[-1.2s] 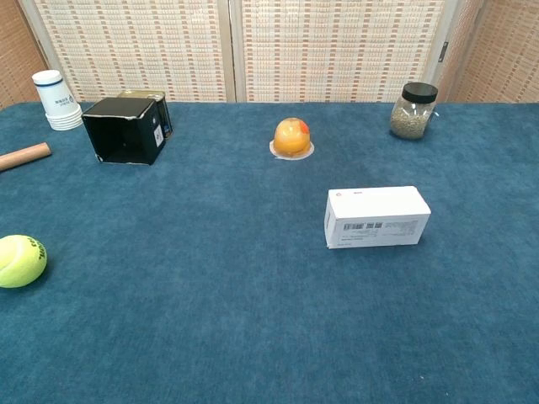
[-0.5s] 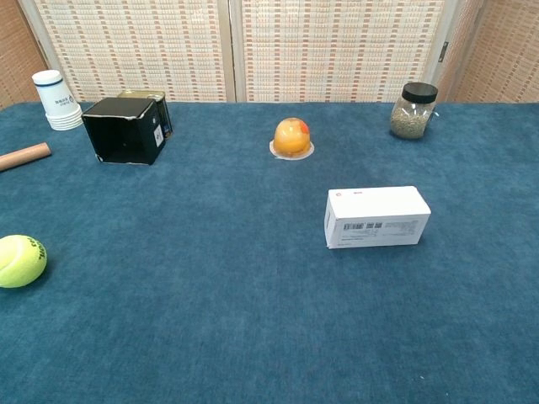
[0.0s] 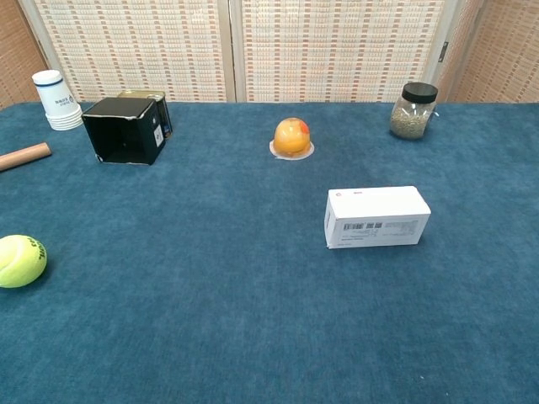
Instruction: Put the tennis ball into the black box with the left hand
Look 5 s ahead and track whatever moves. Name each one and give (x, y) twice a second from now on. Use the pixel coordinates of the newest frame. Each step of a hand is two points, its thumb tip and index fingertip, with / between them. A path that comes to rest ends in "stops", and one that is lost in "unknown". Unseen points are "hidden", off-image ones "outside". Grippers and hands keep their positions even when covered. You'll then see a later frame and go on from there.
yellow tennis ball: (18, 261) (18, 261) (18, 261) (18, 261) (18, 261) (20, 258) (31, 244) (53, 221) (73, 199) (94, 177) (120, 151)
left robot hand: outside outside outside outside outside (30, 312)/(19, 313) (51, 281)/(39, 281) (83, 256)/(71, 256) (94, 230)/(83, 229) (109, 206)/(97, 206) (128, 186)/(119, 173)

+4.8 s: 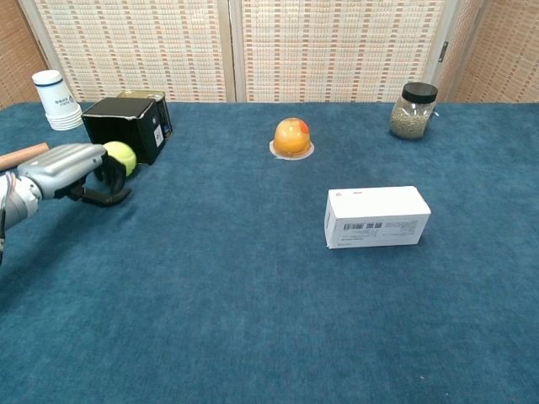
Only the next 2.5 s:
yellow tennis ball: (116, 159) (128, 136) stops
left robot hand: (131, 190)/(115, 191) (123, 178)/(127, 137) (122, 187)/(127, 148) (121, 187)/(126, 148) (98, 191)/(104, 149) outside

